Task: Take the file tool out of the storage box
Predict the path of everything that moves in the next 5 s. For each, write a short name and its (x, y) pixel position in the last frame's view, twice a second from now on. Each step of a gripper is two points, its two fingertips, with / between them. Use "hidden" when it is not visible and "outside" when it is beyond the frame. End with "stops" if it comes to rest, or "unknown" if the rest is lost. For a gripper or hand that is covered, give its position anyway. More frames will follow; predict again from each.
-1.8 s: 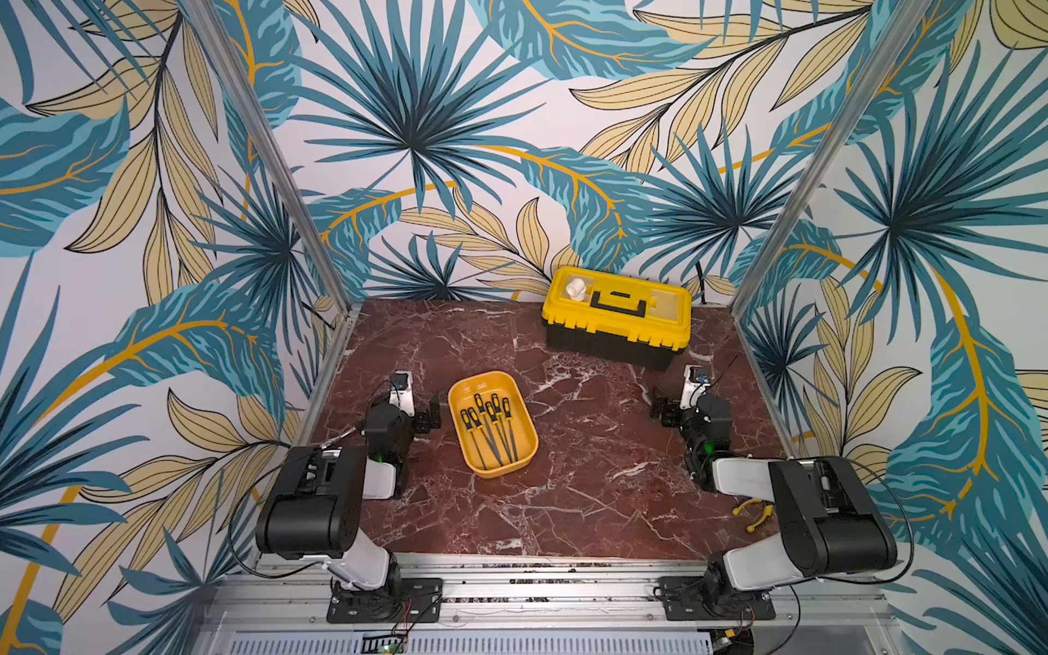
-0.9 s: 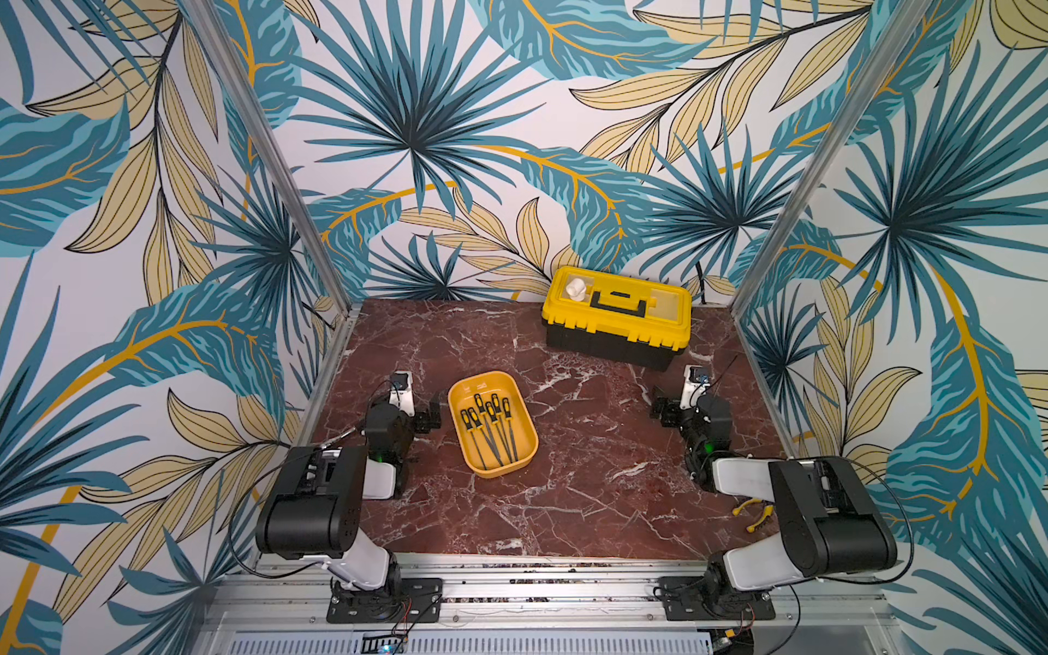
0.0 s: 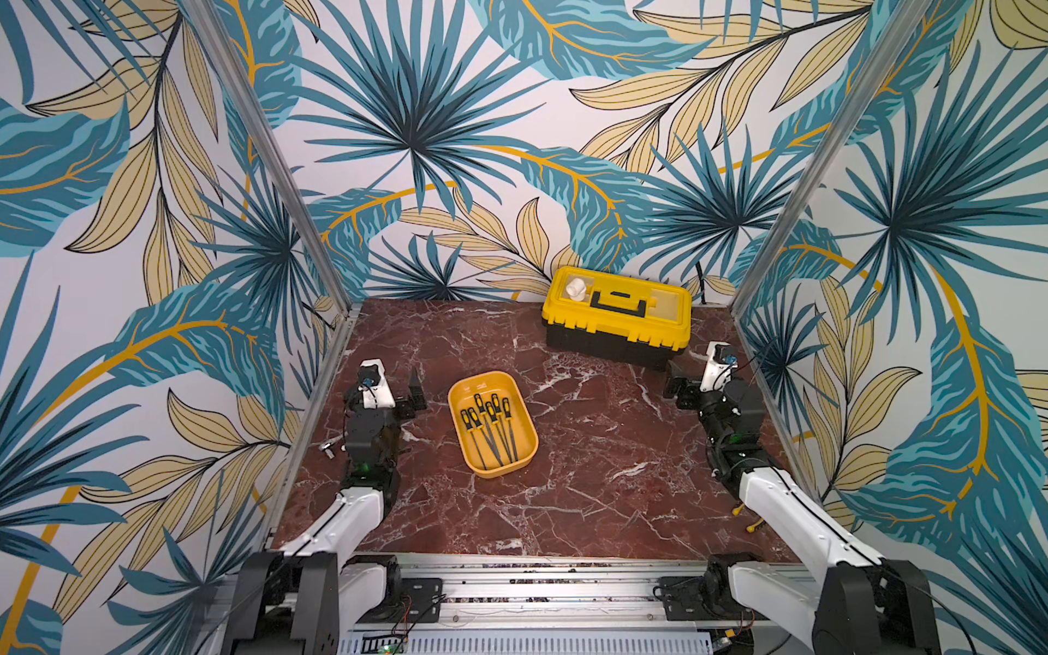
robot's left gripper: (370, 374)/(415, 369) (415, 365)/(458, 360) (455, 386)/(488, 377) (476, 399)/(495, 392) (481, 404)/(493, 399) (485, 406)/(494, 402) (487, 407)/(495, 404) (489, 409)/(496, 406) (492, 409)/(497, 407) (502, 390)/(507, 389) (516, 377)/(521, 375)
robot's right gripper: (670, 363)/(712, 365) (642, 377)/(683, 378) (627, 395)/(668, 396) (618, 408)/(659, 409) (616, 410)/(658, 410) (618, 409)/(659, 410) (619, 412)/(661, 412) (619, 413)/(661, 412) (620, 414)/(662, 413) (592, 423)/(624, 421) (567, 422)/(578, 423)

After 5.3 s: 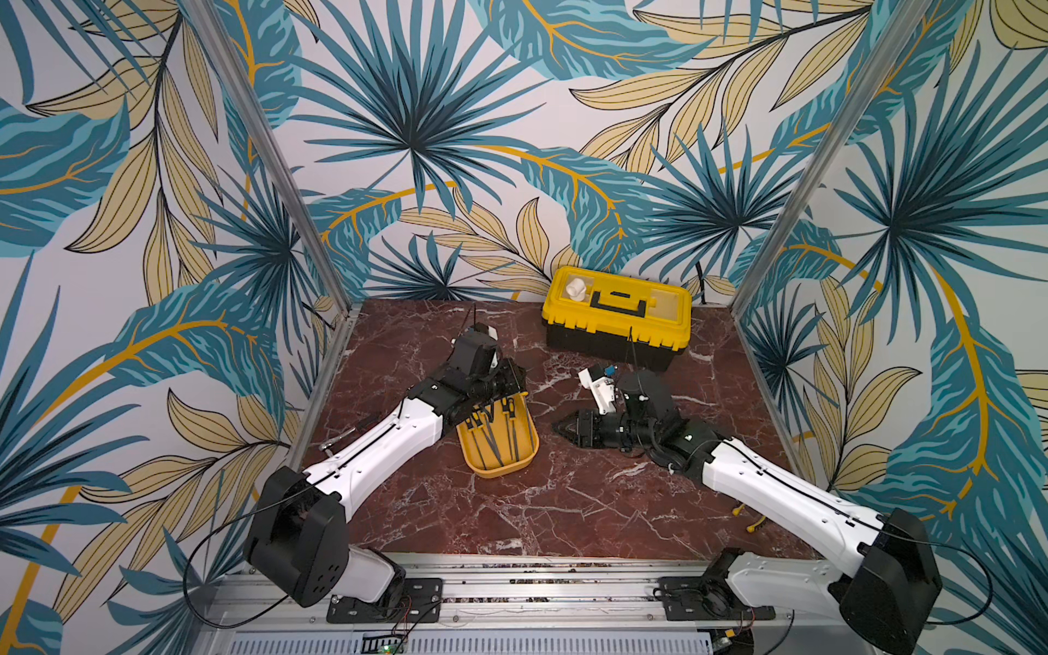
file with black and yellow handle: (522, 413) (532, 413) (537, 413) (539, 413) (573, 411) (609, 409) (643, 418) (637, 419) stops
robot's left gripper: (520, 375)/(525, 373) (528, 375)/(532, 373) (530, 375)/(534, 373) (530, 376)/(534, 374) (527, 379)/(549, 368) (521, 387)/(553, 380) (515, 400)/(549, 397) (516, 406)/(549, 404) (515, 410)/(548, 408) stops
robot's right gripper: (553, 427)/(561, 427) (542, 428)/(549, 427) (539, 429)/(544, 428) (539, 429)/(541, 429) (551, 423)/(553, 423) (610, 434)/(611, 433) (644, 444)/(645, 444) (638, 450)/(640, 450) stops

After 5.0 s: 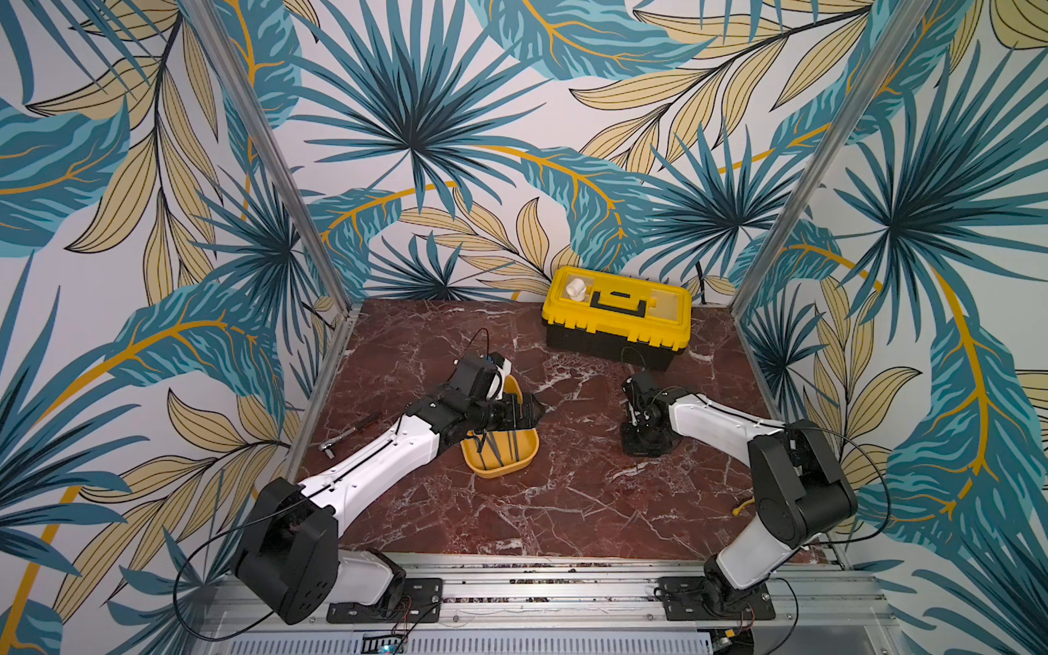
file with black and yellow handle: (495, 431) (495, 431) (495, 431) (495, 431) (495, 431) (495, 431) (501, 426) (514, 418) (533, 418) stops
robot's left gripper: (509, 415)/(544, 411) (497, 409)/(535, 402) (490, 403)/(517, 398) (487, 395)/(507, 392) (492, 398)/(508, 396) (496, 399)/(505, 398) (503, 394)/(508, 394) (516, 383)/(521, 380) (527, 383)/(532, 380) stops
robot's right gripper: (632, 451)/(639, 451) (620, 427)/(638, 428) (599, 420)/(632, 422) (590, 425)/(622, 426) (590, 428)/(621, 429) (589, 431)/(621, 431) (589, 436)/(619, 435) (575, 440)/(591, 438) (546, 448)/(555, 447) (540, 440)/(547, 439) (541, 437)/(543, 437)

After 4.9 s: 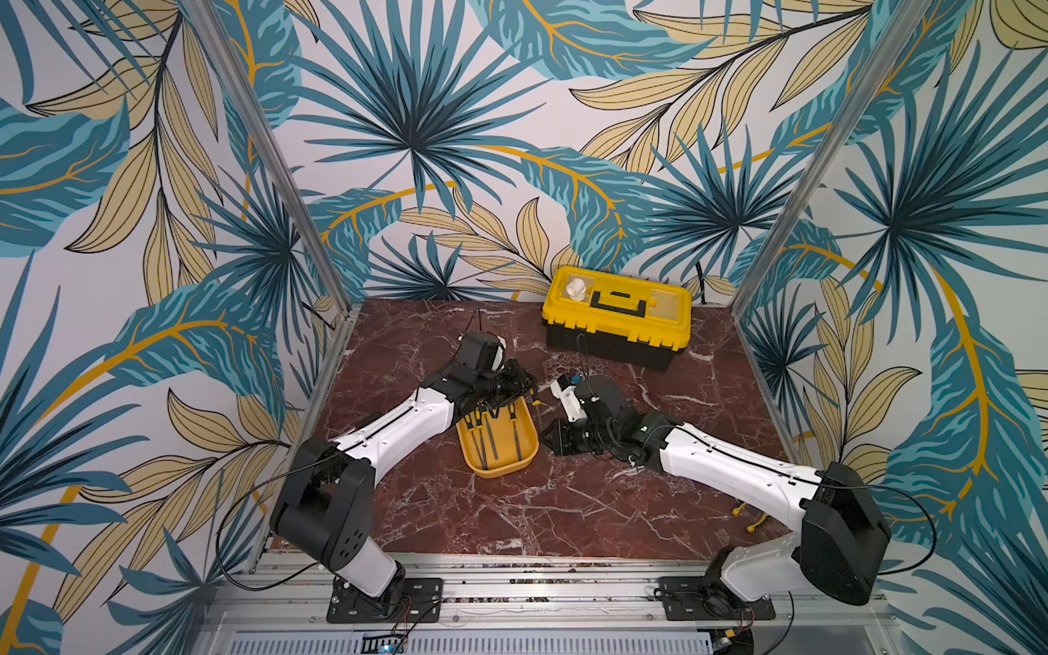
file with black and yellow handle: (540, 419) (540, 419) (540, 419) (540, 419) (564, 418) (604, 421) (620, 425) stops
robot's left gripper: (532, 384)/(536, 381) (532, 385)/(536, 382) (531, 385)/(536, 383) (530, 388)/(541, 380) (521, 396)/(551, 382) (518, 397)/(550, 389) stops
robot's right gripper: (540, 437)/(543, 437) (542, 438)/(546, 438) (543, 438)/(545, 438) (544, 438)/(545, 438) (563, 442)/(565, 441) (612, 452)/(614, 452) (632, 451)/(634, 451) (629, 454)/(630, 454) stops

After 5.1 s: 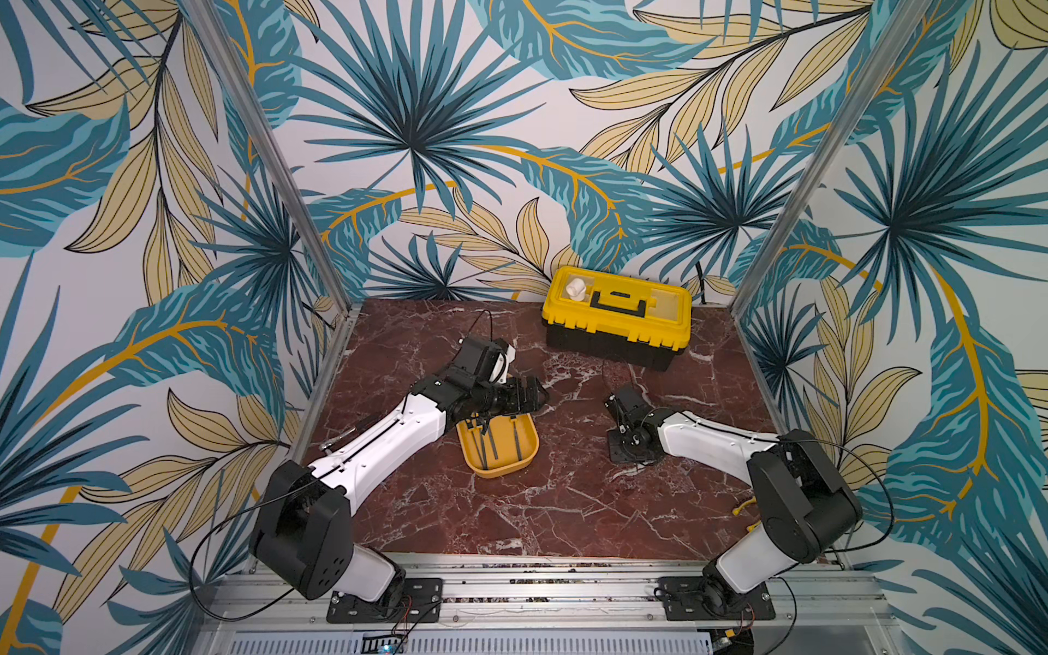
file with black and yellow handle: (514, 429) (514, 429) (514, 429) (514, 429) (514, 429) (515, 429) (519, 425) (525, 419) (532, 413) (540, 412) (542, 411)
robot's left gripper: (514, 405)/(548, 398) (501, 412)/(538, 404) (491, 402)/(523, 395) (495, 405)/(515, 401) (502, 405)/(517, 402) (507, 406)/(519, 404) (512, 405)/(518, 404) (517, 390)/(523, 389) (527, 383)/(532, 381) (535, 381)/(539, 378) (536, 380)/(541, 377)
robot's right gripper: (624, 451)/(625, 451) (622, 451)/(627, 451) (614, 440)/(633, 440) (597, 430)/(633, 429) (596, 433)/(632, 432) (596, 433)/(632, 432) (594, 435)/(630, 434) (576, 434)/(602, 433) (555, 431)/(566, 431) (544, 431)/(552, 431) (545, 431)/(546, 431)

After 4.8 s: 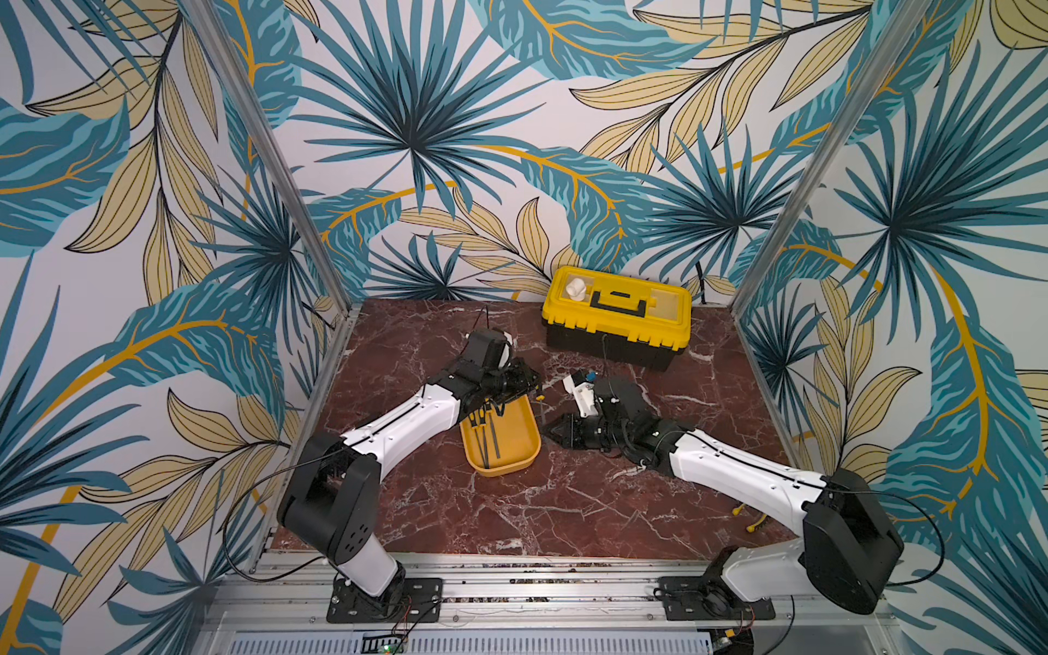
file with black and yellow handle: (542, 411) (542, 411) (567, 409) (590, 425) (598, 431) (599, 432) (599, 432) (599, 432) (599, 432) hidden hidden
robot's left gripper: (536, 380)/(540, 378) (535, 381)/(543, 376) (518, 386)/(548, 372) (493, 398)/(530, 391) (488, 400)/(527, 395) (487, 396)/(525, 392) (483, 396)/(522, 391) (478, 405)/(511, 401) (480, 399)/(504, 396) stops
robot's right gripper: (543, 430)/(548, 430) (546, 430)/(547, 430) (569, 436)/(570, 436) (601, 447)/(602, 447) (610, 450)/(611, 450) (611, 452)/(612, 452) (610, 452)/(610, 452) (605, 450)/(614, 450) (588, 441)/(618, 440) (572, 442)/(606, 440) (572, 442)/(605, 440)

